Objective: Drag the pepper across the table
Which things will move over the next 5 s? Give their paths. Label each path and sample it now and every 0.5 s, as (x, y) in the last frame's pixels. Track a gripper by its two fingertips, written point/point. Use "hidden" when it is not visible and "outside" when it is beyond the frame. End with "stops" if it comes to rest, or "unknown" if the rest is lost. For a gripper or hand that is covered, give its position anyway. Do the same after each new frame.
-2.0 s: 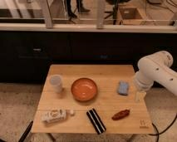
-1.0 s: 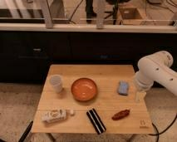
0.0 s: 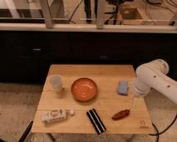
red pepper: (121, 115) (121, 115) (121, 115) (121, 115) (121, 115) (121, 115) (121, 115) (119, 113) (118, 112) (117, 113) (115, 112)
robot's right gripper: (135, 109)/(129, 88) (134, 113)/(128, 93) (132, 118)/(126, 98) (131, 122)/(125, 103) (133, 125)/(126, 106) (134, 126)/(127, 107) (134, 126)/(127, 108) (131, 121)/(128, 114) (128, 114)/(128, 113) (127, 115)/(127, 114) (126, 116)/(125, 115)

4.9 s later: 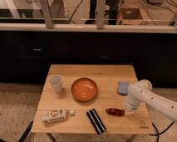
red pepper: (116, 112) (114, 111) (113, 111) (111, 111) (110, 110) (107, 109) (107, 109) stops
robot's right gripper: (126, 115)/(125, 114) (124, 114)/(123, 113) (123, 114)/(123, 113) (122, 114)/(122, 113) (119, 113)/(118, 111) (116, 112)/(116, 111) stops

